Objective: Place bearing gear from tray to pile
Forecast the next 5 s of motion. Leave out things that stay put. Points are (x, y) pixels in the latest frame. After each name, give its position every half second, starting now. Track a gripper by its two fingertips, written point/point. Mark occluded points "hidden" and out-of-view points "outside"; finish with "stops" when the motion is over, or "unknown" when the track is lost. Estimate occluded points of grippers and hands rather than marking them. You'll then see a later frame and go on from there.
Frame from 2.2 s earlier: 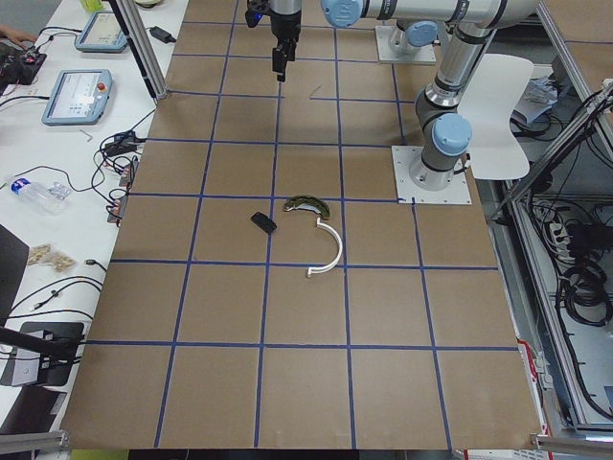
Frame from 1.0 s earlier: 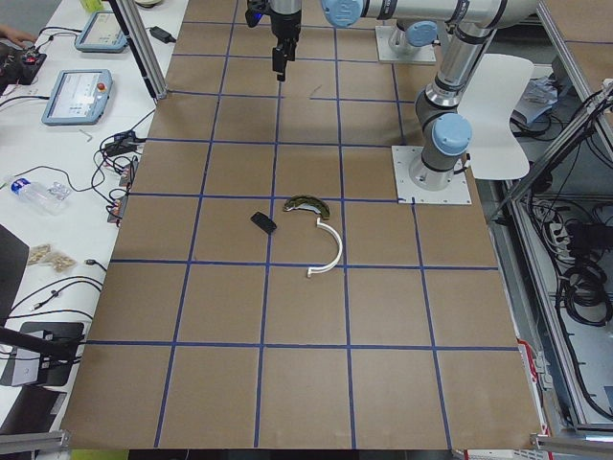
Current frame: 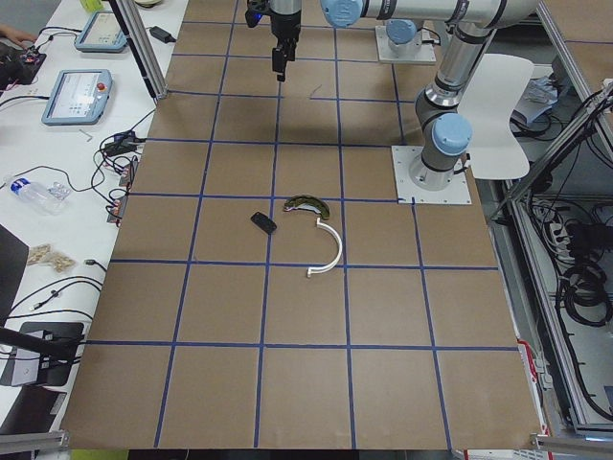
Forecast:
robot's right gripper: outside outside outside outside outside outside outside outside (283, 21)/(283, 19) (282, 69)/(283, 68) (281, 94)/(283, 91)

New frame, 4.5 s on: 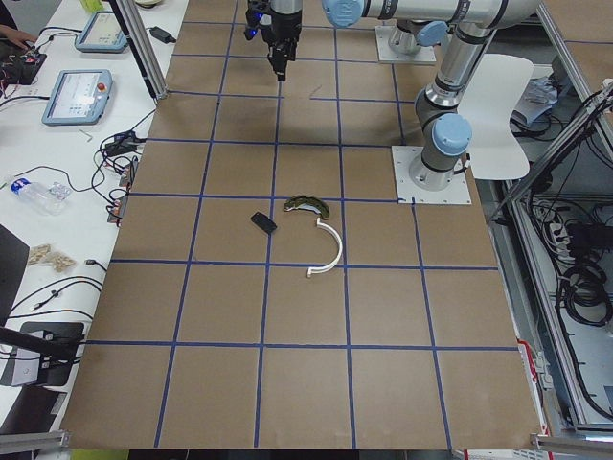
small black bearing gear: hidden (275, 103) (275, 103) (275, 103) (275, 103) (275, 103) (275, 103) (275, 103) (275, 103) (273, 110) (265, 143)
robot's left gripper: (282, 81)/(291, 63) (282, 81)/(291, 63) (282, 81)/(291, 63) (274, 78)/(281, 59) (263, 75)/(267, 57) (262, 90)/(264, 73) (269, 104)/(271, 88) (273, 113)/(274, 98) (275, 111)/(276, 104) (274, 109)/(274, 105) (263, 133)/(265, 129)
robot's right gripper: (282, 73)/(283, 72) (281, 94)/(283, 91) (269, 76)/(276, 67) (264, 24)/(270, 14) outside outside outside outside outside outside outside

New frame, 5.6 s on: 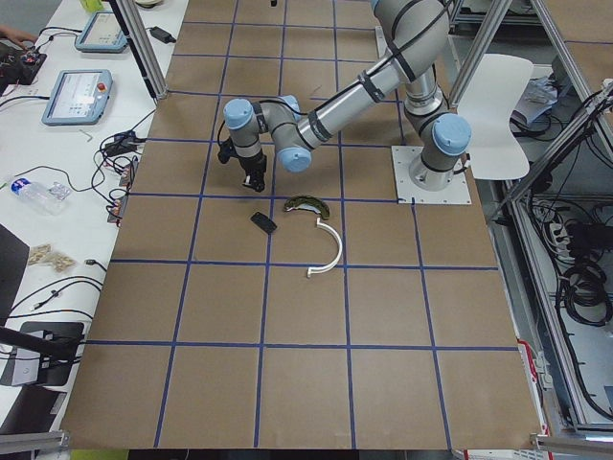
small black bearing gear: (254, 187) (258, 196) (262, 202) stops
small black bearing gear: (274, 3) (269, 48) (267, 81) (269, 89) hidden hidden (281, 92) stops
robot's left gripper: (259, 190)/(262, 185) (265, 204)/(267, 199) (260, 203)/(266, 191) (255, 193)/(263, 177) (256, 170)/(262, 154) (260, 141)/(264, 124) (267, 111)/(267, 95) (276, 97)/(270, 82) (281, 94)/(270, 81) (284, 96)/(274, 86) (285, 96)/(278, 89)
robot's right gripper: (276, 6)/(277, 3) (269, 56)/(271, 53) (271, 90)/(273, 87) (273, 95)/(275, 91) (274, 92)/(280, 78) (258, 46)/(265, 33) outside outside outside outside outside

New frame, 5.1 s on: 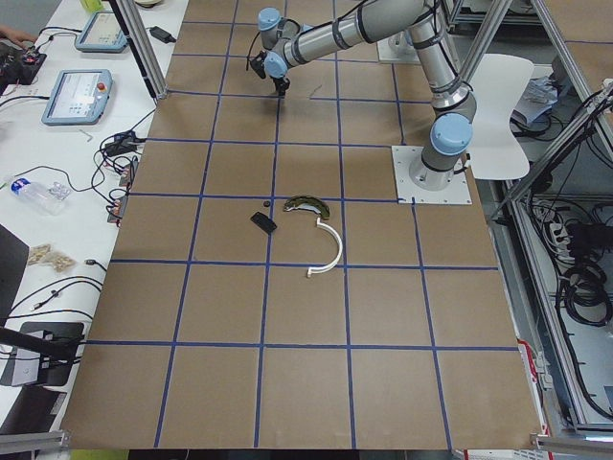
small black bearing gear: (281, 92) (279, 91) (269, 109) (253, 139) (252, 167) (254, 183) (255, 198) (259, 205) (265, 209) stops
robot's left gripper: (284, 96)/(279, 90) (282, 93)/(280, 91) (270, 104)/(269, 101) (257, 143)/(258, 140) (260, 174)/(261, 171) (260, 195)/(261, 192) (260, 202)/(262, 199) (263, 206)/(264, 203) (259, 213)/(267, 196) (252, 192)/(263, 172) (247, 126)/(255, 108)

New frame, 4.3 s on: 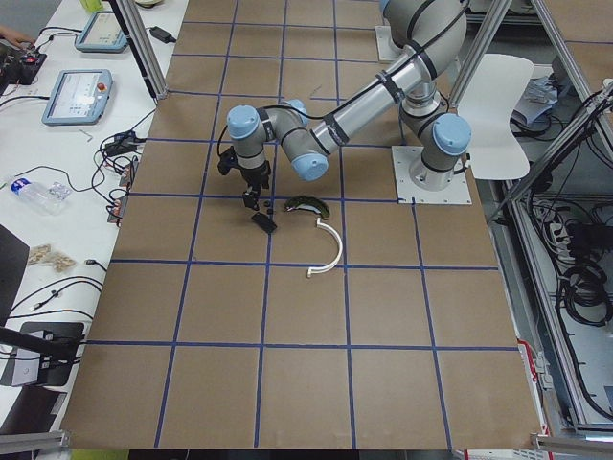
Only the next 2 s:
robot's left gripper: (256, 209)/(266, 189) (248, 159)/(258, 140) (256, 93)/(262, 76) (275, 73)/(280, 56) (281, 79)/(284, 60)

